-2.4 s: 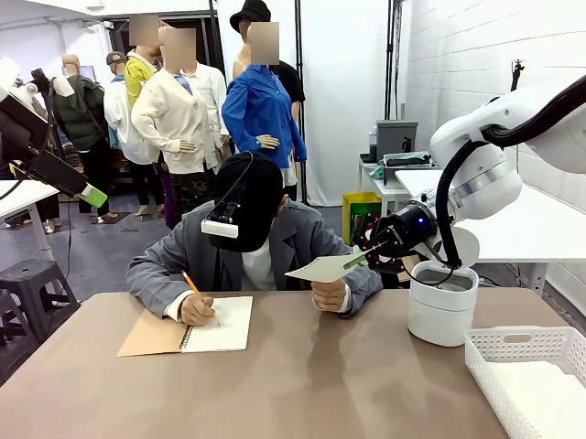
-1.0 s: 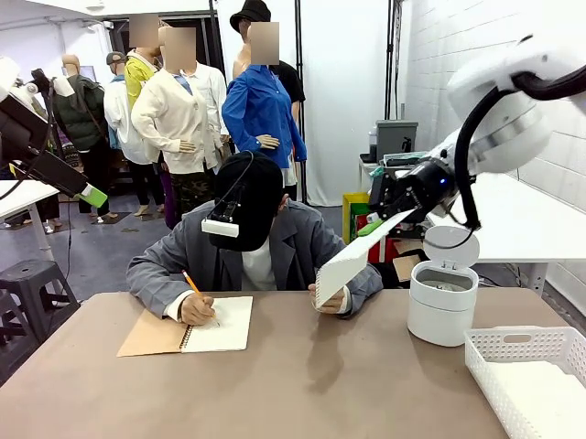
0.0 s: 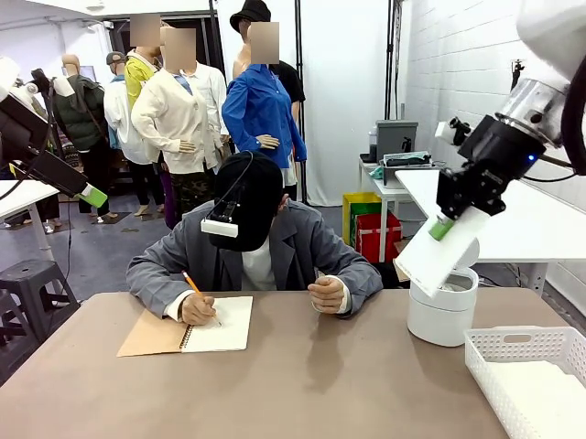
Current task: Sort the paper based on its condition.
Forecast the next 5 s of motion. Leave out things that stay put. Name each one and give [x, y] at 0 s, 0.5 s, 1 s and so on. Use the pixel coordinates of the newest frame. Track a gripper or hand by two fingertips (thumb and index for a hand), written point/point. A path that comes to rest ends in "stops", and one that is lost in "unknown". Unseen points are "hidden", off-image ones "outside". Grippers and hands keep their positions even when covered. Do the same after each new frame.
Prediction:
flat white paper sheet: [443, 248] [473, 270] [471, 269] [509, 281] [523, 314] [531, 353] [540, 373] [549, 382] [545, 385] [542, 391] [542, 392]
robot's right gripper: [436, 239]/[436, 239] [467, 263]/[467, 262] [465, 261]/[464, 261] [510, 277]/[509, 277] [542, 337]/[541, 337] [547, 373]/[546, 373] [575, 380]/[574, 380] outside outside/[584, 404] [570, 411]/[569, 411] [572, 411]/[572, 411]

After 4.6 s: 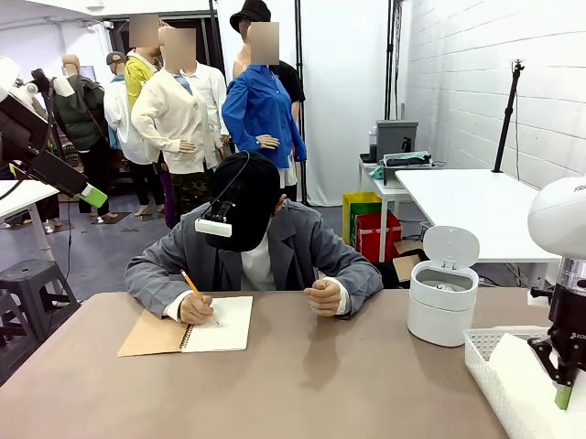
robot's right gripper: [569, 411]/[569, 411] [575, 411]/[574, 411] outside/[580, 409] outside/[565, 400] outside outside outside outside outside outside outside/[540, 265]

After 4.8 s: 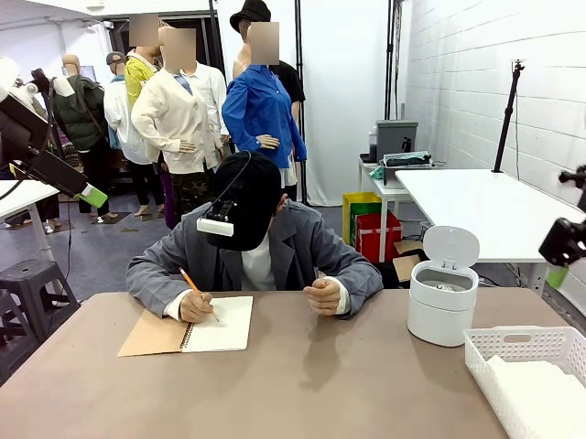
hand on the right: [313, 284]/[304, 290] [313, 284]/[305, 291] [313, 284]/[305, 291] [312, 284]/[304, 291] [312, 285]/[303, 291] [312, 285]/[303, 292] [312, 285]/[303, 292] [309, 288]/[299, 295] [259, 301]/[248, 325] stops
robot's right gripper: outside/[558, 289] [548, 215]/[498, 217] [455, 165]/[420, 169] [404, 148]/[376, 155] [367, 155]/[342, 164] [369, 152]/[343, 161] [369, 152]/[344, 161] [354, 170]/[327, 183] [360, 179]/[333, 200] stops

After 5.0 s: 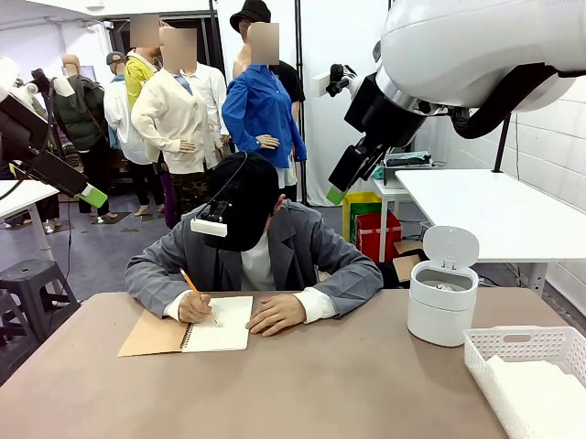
white notebook page: [221, 323] [221, 323] [221, 323] [221, 323] [221, 323] [221, 321] [221, 319] [225, 317] [230, 315] [235, 313] [239, 311]
orange pencil: [199, 296] [200, 296] [201, 296] [171, 308] [161, 311] [162, 311] [170, 314] [173, 314] [173, 314] [174, 314] [173, 321]
hand on the left: [209, 299]/[211, 311] [210, 300]/[211, 312] [211, 299]/[213, 311] [183, 311]/[180, 322] [170, 314]/[172, 325] [168, 316]/[171, 325] [174, 318]/[175, 328] [177, 318]/[178, 328] [177, 317]/[180, 328] [178, 317]/[183, 328] [187, 308]/[190, 327]
hand on the right: [259, 301]/[246, 327] [259, 301]/[246, 327] [259, 301]/[246, 327] [240, 319]/[236, 339] [230, 329]/[227, 345] [235, 330]/[228, 338] [241, 328]/[232, 334] [253, 325]/[243, 331] [265, 322]/[257, 328] [278, 320]/[270, 325] [281, 318]/[274, 323]

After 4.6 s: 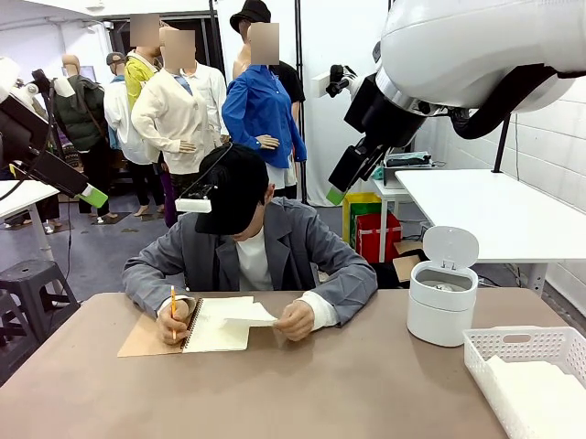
white notebook page: [236, 313] [239, 311] [242, 308] [243, 303] [234, 284] [253, 288] [244, 286] [227, 282] [231, 277] [275, 287] [334, 305]
orange pencil: [174, 314] [173, 322] [173, 331] [172, 338] stops
hand on the left: [179, 316]/[183, 328] [189, 306]/[192, 326] [199, 296]/[201, 324] [209, 286]/[213, 318] [217, 277]/[236, 294] [225, 276]/[254, 302] [229, 270]/[248, 296] [232, 262]/[237, 286] [230, 270]/[242, 281] [226, 273]/[248, 281] [216, 279]/[242, 280]
hand on the right: [280, 319]/[273, 325] [281, 317]/[274, 323] [282, 315]/[275, 321] [274, 312]/[267, 312] [235, 302]/[223, 278] [245, 277]/[238, 276] [241, 270]/[234, 275] [233, 267]/[225, 275] [235, 269]/[222, 258] [268, 287]/[260, 280] [326, 313]/[329, 307]

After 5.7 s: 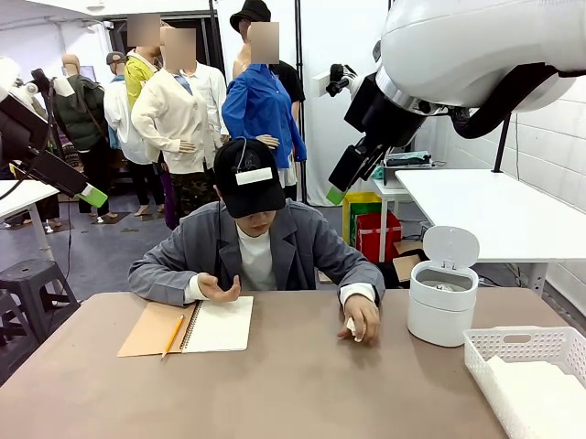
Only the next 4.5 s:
orange pencil: [172, 338] [172, 338] [172, 338] [172, 338] [172, 338] [172, 338] [178, 313] [187, 296] [198, 293] [208, 291]
hand on the left: [213, 280]/[237, 276] [215, 280]/[237, 275] [215, 280]/[236, 275] [215, 280]/[236, 275] [211, 281]/[230, 273] [194, 281]/[197, 289] [184, 293]/[183, 305] [192, 299]/[194, 307] [205, 295]/[207, 306] [218, 292]/[220, 305]
hand on the right: [339, 336]/[359, 338] [331, 338]/[351, 345] [324, 327]/[348, 331] [312, 316]/[331, 316] [269, 253]/[254, 242] [248, 248]/[230, 243] [236, 274]/[222, 280] [229, 283]/[214, 292] [229, 285]/[214, 295] [229, 286]/[215, 297]
robot's right gripper: [360, 179]/[332, 200] [360, 179]/[332, 200] [360, 179]/[332, 200] [360, 179]/[332, 200] [360, 179]/[332, 200] [353, 193]/[327, 212] [355, 237]/[327, 253] [358, 266]/[324, 285] [358, 266]/[324, 285] [361, 281]/[328, 298]

